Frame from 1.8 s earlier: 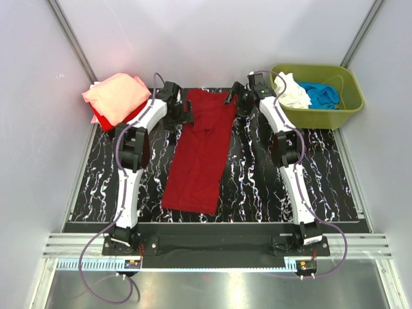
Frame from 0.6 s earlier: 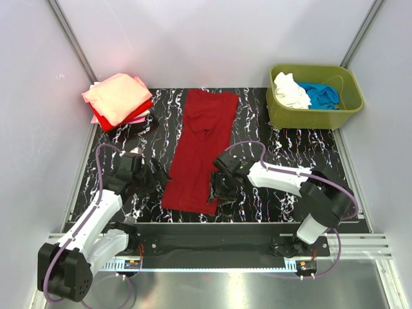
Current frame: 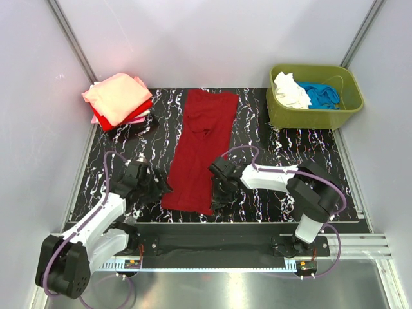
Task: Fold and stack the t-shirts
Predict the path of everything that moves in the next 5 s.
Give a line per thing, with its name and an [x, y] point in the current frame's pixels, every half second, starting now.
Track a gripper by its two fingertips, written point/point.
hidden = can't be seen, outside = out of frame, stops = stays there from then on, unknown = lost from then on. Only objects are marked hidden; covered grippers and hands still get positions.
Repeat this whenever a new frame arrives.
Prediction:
dark red t-shirt: [201, 151] [202, 152] [207, 159] [211, 151] [210, 143] [210, 141] stops
left gripper: [163, 179]/[173, 191] [169, 198]/[173, 202] [179, 212]/[179, 214] [189, 190]/[189, 193] [189, 158]/[189, 161] [191, 145]/[191, 147] [191, 137]/[191, 140] [183, 116]/[186, 127] [172, 122]/[181, 141] [174, 156]/[185, 173] [179, 158]/[187, 169]
right gripper: [211, 208]/[215, 209] [217, 208]/[219, 210] [230, 211]/[232, 212] [241, 194]/[243, 196] [237, 163]/[239, 164] [236, 150]/[238, 151] [236, 141]/[238, 142] [239, 126]/[249, 128] [239, 142]/[257, 145] [229, 174]/[243, 180] [233, 172]/[239, 176]

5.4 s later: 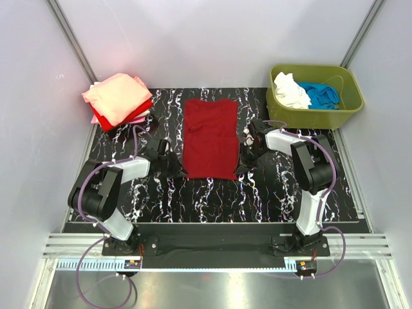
dark red t-shirt: [210, 138] [213, 155] [214, 167] [213, 159] [211, 154] [208, 149] [207, 147] [207, 147] [207, 147] [205, 145] [202, 142]
left gripper: [185, 171]/[187, 174] [197, 186]/[197, 188] [191, 196]/[192, 198] [188, 169]/[189, 171] [183, 129]/[189, 140] [178, 88]/[189, 109] [181, 83]/[195, 109] [178, 101]/[190, 122] [176, 116]/[186, 133] [179, 119]/[184, 129] [181, 123]/[181, 125]
right gripper: [234, 173]/[237, 174] [243, 181]/[246, 183] [250, 189]/[252, 190] [245, 158]/[247, 159] [241, 136]/[249, 127] [237, 114]/[251, 95] [233, 104]/[249, 80] [228, 114]/[242, 108] [224, 123]/[235, 130] [226, 122]/[232, 126] [226, 121]/[228, 123]

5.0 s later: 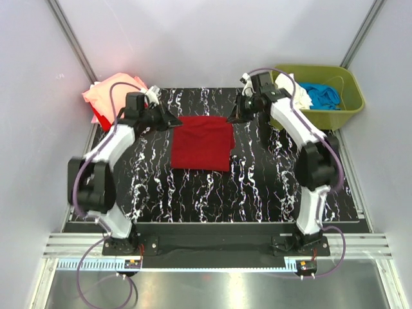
dark red t-shirt: [202, 143] [204, 169] [207, 189] [208, 194] [209, 194] [209, 194] [209, 194] [215, 196] [226, 194] [215, 162] [207, 146]
left gripper: [182, 122]/[182, 124] [183, 152]/[186, 157] [166, 155]/[184, 171] [166, 163]/[188, 180] [179, 175]/[194, 184] [192, 183]/[196, 186] [194, 183]/[195, 186] [193, 186]/[194, 189] [203, 173]/[205, 179] [194, 139]/[197, 145] [186, 110]/[190, 120]
right gripper: [227, 120]/[229, 122] [234, 154]/[236, 156] [238, 171]/[240, 173] [239, 179]/[240, 181] [238, 182]/[240, 184] [238, 182]/[239, 184] [238, 181]/[239, 183] [245, 190]/[246, 192] [247, 194]/[248, 196] [232, 175]/[233, 177] [221, 171]/[229, 171]

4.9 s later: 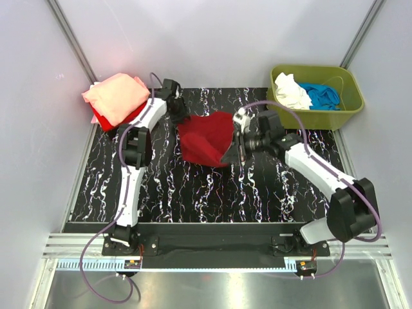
dark red t-shirt: [207, 138] [209, 157] [209, 157] [209, 157] [208, 157] [204, 162] [203, 177] [204, 179] stops
left gripper: [187, 114]/[190, 119] [184, 106]/[190, 125] [182, 112]/[188, 135] [183, 124]/[191, 148] [190, 112]/[197, 133] [197, 105]/[202, 124] [193, 101]/[200, 120] [196, 114]/[201, 135] [199, 127]/[202, 151] [209, 141]/[208, 166] [212, 153]/[208, 172]
right gripper: [220, 160]/[222, 162] [224, 181]/[241, 179] [228, 173]/[245, 175] [236, 178]/[246, 180] [229, 176]/[232, 177] [214, 207]/[217, 207] [202, 245]/[220, 262] [203, 201]/[220, 215] [206, 154]/[220, 162] [209, 135]/[219, 143] [209, 136]/[217, 146]

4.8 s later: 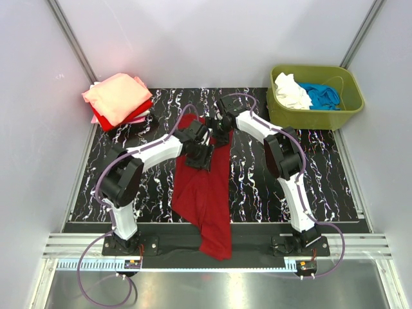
dark red t-shirt: [205, 181] [205, 181] [205, 181] [209, 168] [210, 162] [210, 159] stops
left gripper: [213, 148]/[209, 171] [211, 161]/[207, 173] [205, 167]/[203, 171] [187, 186]/[185, 189] [185, 206]/[183, 210] [187, 198]/[188, 217] [181, 152]/[186, 176] [186, 116]/[192, 139] [192, 113]/[197, 136] [195, 115]/[199, 135] [198, 115]/[202, 134]
right gripper: [209, 136]/[217, 146] [210, 136]/[217, 147] [208, 135]/[215, 145] [209, 128]/[219, 134] [211, 119]/[220, 124] [212, 113]/[224, 120] [209, 138]/[223, 141] [204, 182]/[217, 182] [198, 199]/[209, 196] [199, 203]/[207, 201] [202, 206]/[207, 204]

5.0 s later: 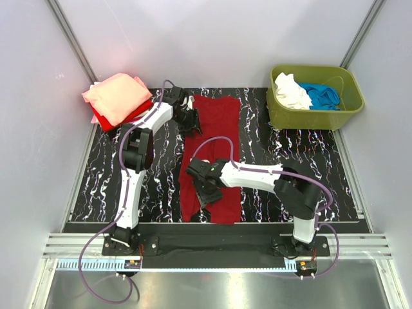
left gripper: [198, 115]/[202, 134] [198, 115]/[202, 134] [198, 113]/[202, 133] [199, 113]/[203, 133] [163, 103]/[171, 127] [136, 128]/[146, 152] [128, 141]/[140, 164] [126, 146]/[138, 169] [126, 146]/[138, 169] [145, 151]/[155, 175] [176, 169]/[182, 196]
right gripper: [202, 207]/[207, 205] [198, 201]/[203, 200] [200, 207]/[204, 207] [199, 239]/[211, 232] [187, 214]/[199, 209] [172, 213]/[185, 211] [173, 215]/[180, 214] [174, 207]/[177, 207] [200, 212]/[203, 212] [207, 208]/[218, 204] [209, 185]/[223, 183]

